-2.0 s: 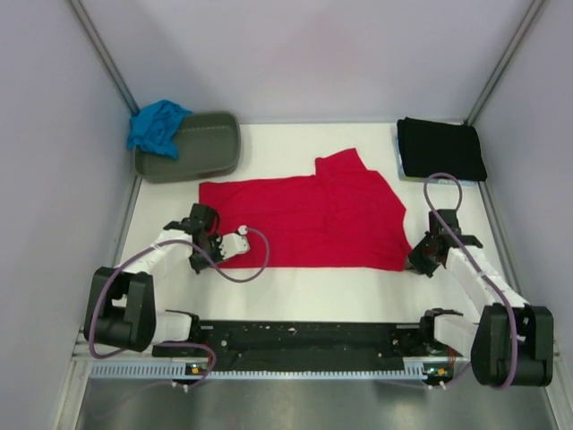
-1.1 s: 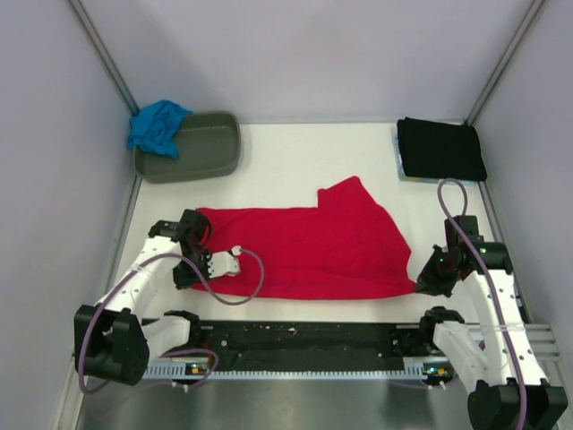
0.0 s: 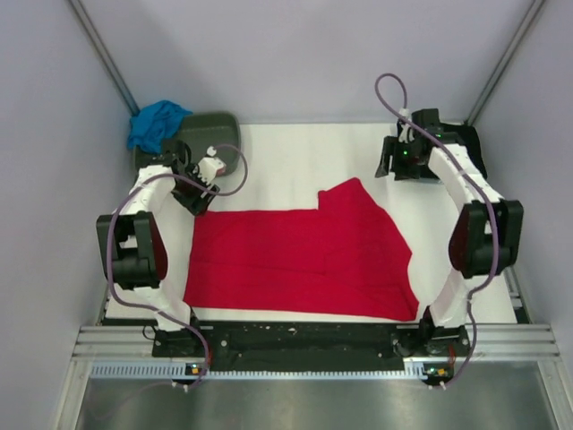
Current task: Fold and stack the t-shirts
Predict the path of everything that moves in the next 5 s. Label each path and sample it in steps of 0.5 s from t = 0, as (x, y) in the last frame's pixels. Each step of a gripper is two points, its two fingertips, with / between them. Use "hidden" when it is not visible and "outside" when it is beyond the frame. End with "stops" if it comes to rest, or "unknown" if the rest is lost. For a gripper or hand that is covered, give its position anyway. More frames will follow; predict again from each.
red t-shirt: (309, 260) (309, 260) (309, 260) (307, 261) (301, 265) (301, 272) (301, 276) stops
robot's left gripper: (190, 201)/(204, 213) (196, 205)/(208, 217) (202, 212)/(204, 214) (199, 213)/(199, 213) (194, 224)/(194, 224) (192, 238)/(192, 238) (192, 233)/(192, 233) (191, 244)/(191, 244) (180, 245)/(185, 260) (198, 237)/(198, 238) (194, 252)/(195, 253)
robot's right gripper: (376, 176)/(394, 178) (351, 181)/(365, 181) (356, 183)/(356, 183) (362, 190)/(363, 190) (377, 221)/(378, 221) (385, 259)/(385, 259) (395, 264)/(395, 265) (397, 278)/(398, 278) (395, 272)/(410, 276) (359, 247)/(365, 247) (345, 259)/(351, 258)

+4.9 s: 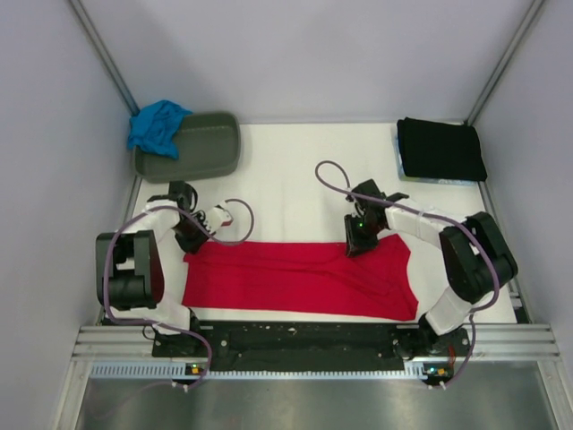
robot's left gripper: (195, 252)/(196, 253) (193, 238)/(197, 245) (298, 226)/(299, 238) (343, 256)/(344, 264) (344, 266)/(345, 271) (342, 270)/(342, 270) (330, 292)/(328, 297) (325, 292)/(323, 297) (346, 279)/(346, 280) (339, 299)/(338, 300) (328, 310)/(327, 313)
robot's right gripper: (347, 255)/(353, 255) (343, 262)/(351, 261) (385, 237)/(400, 240) (391, 243)/(393, 243) (392, 242)/(392, 242) (392, 242)/(392, 242) (392, 242)/(392, 242) (389, 238)/(401, 241) (387, 237)/(388, 237) (380, 252)/(381, 253) (383, 245)/(384, 245)

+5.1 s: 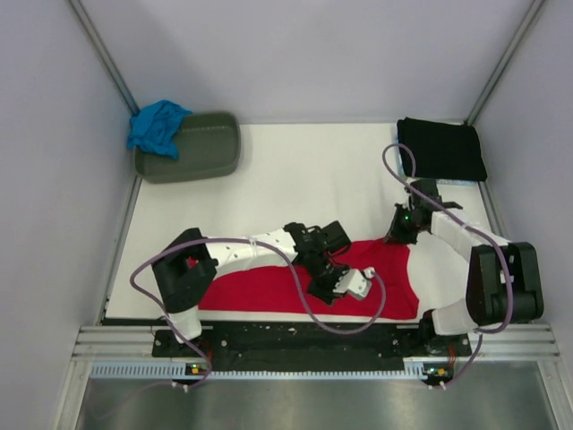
red t-shirt: (303, 279) (303, 279) (304, 276) (304, 273) (304, 255) (307, 234) (307, 234) (305, 234) (311, 224) stops
robot's left gripper: (333, 303)/(332, 305) (333, 292)/(332, 292) (319, 266)/(316, 278) (220, 230)/(222, 234) (206, 245)/(209, 249) (209, 247)/(215, 253) (219, 259)/(220, 261) (230, 284)/(231, 287) (255, 287)/(255, 297) (238, 256)/(242, 262) (209, 236)/(215, 239)
robot's right gripper: (385, 241)/(385, 241) (388, 238)/(388, 238) (394, 238)/(399, 239) (399, 236)/(405, 238) (382, 188)/(382, 188) (367, 150)/(380, 154) (399, 198)/(407, 201) (380, 176)/(380, 177) (353, 143)/(357, 146) (358, 139)/(366, 142) (278, 249)/(279, 249)

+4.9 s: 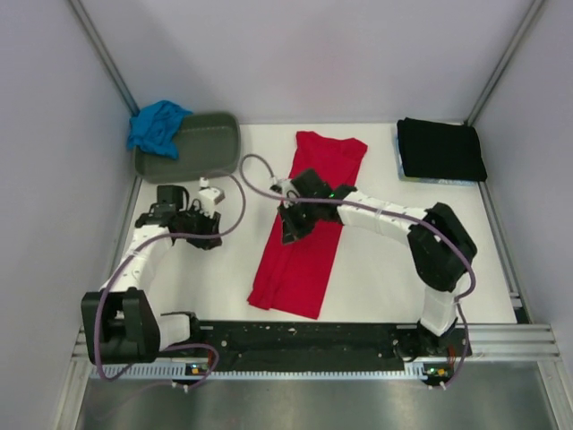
robot's left gripper: (216, 239)/(222, 242) (198, 233)/(205, 235) (198, 233)/(206, 235) (199, 232)/(207, 235) (200, 232)/(207, 235) (200, 232)/(207, 235) (255, 255)/(258, 270) (272, 297)/(262, 317) (275, 291)/(263, 311) (272, 305)/(261, 320) (272, 293)/(272, 293)
robot's right gripper: (283, 241)/(283, 241) (270, 271)/(270, 271) (283, 278)/(284, 277) (303, 288)/(304, 288) (283, 277)/(284, 277) (286, 309)/(286, 308) (314, 303)/(315, 301) (337, 313)/(335, 289) (341, 312)/(337, 288) (329, 320)/(324, 308) (328, 301)/(328, 300)

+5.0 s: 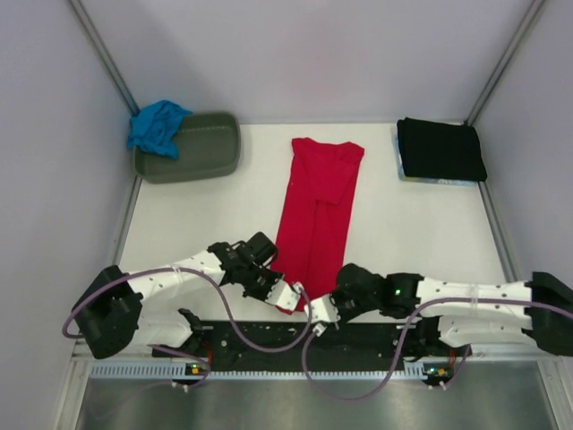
red t-shirt: (316, 223) (318, 211) (320, 199) (320, 199) (320, 199) (320, 199) (320, 200) (320, 208) (315, 233) (314, 230) (317, 224)
robot's left gripper: (271, 296)/(271, 296) (290, 218)/(290, 218) (296, 199)/(296, 199) (293, 195)/(294, 198) (281, 171)/(286, 180) (286, 235)/(283, 252) (283, 243)/(282, 248) (276, 250)/(276, 250) (268, 245)/(268, 245) (286, 195)/(286, 195) (295, 186)/(295, 186)
robot's right gripper: (328, 305)/(328, 304) (342, 233)/(342, 232) (345, 212)/(345, 211) (345, 210)/(347, 206) (352, 185)/(358, 176) (340, 250)/(340, 234) (340, 255)/(340, 254) (343, 263)/(342, 262) (345, 258)/(345, 257) (355, 214)/(355, 213) (359, 208)/(359, 208)

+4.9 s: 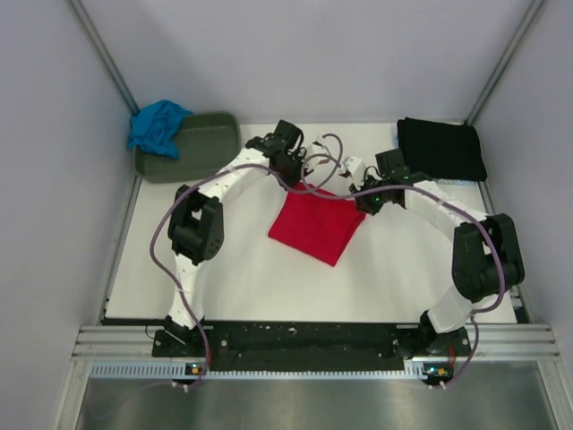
red t-shirt: (317, 224) (319, 222) (328, 219) (328, 220) (325, 223) (324, 226) (326, 226) (346, 208) (371, 184) (393, 155) (398, 148)
robot's left gripper: (294, 186)/(294, 186) (299, 184)/(300, 185) (291, 159)/(300, 171) (285, 204)/(292, 213) (283, 228)/(289, 235) (284, 235)/(290, 243) (278, 235)/(286, 245) (256, 209)/(266, 219) (253, 209)/(264, 220) stops
robot's right gripper: (358, 208)/(358, 207) (361, 206)/(361, 205) (381, 196)/(390, 194) (368, 213)/(386, 219) (349, 224)/(362, 233) (351, 230)/(352, 230) (354, 227)/(355, 227) (371, 196)/(372, 196) (393, 167)/(394, 167) (407, 134)/(408, 134) (419, 121)/(420, 120)

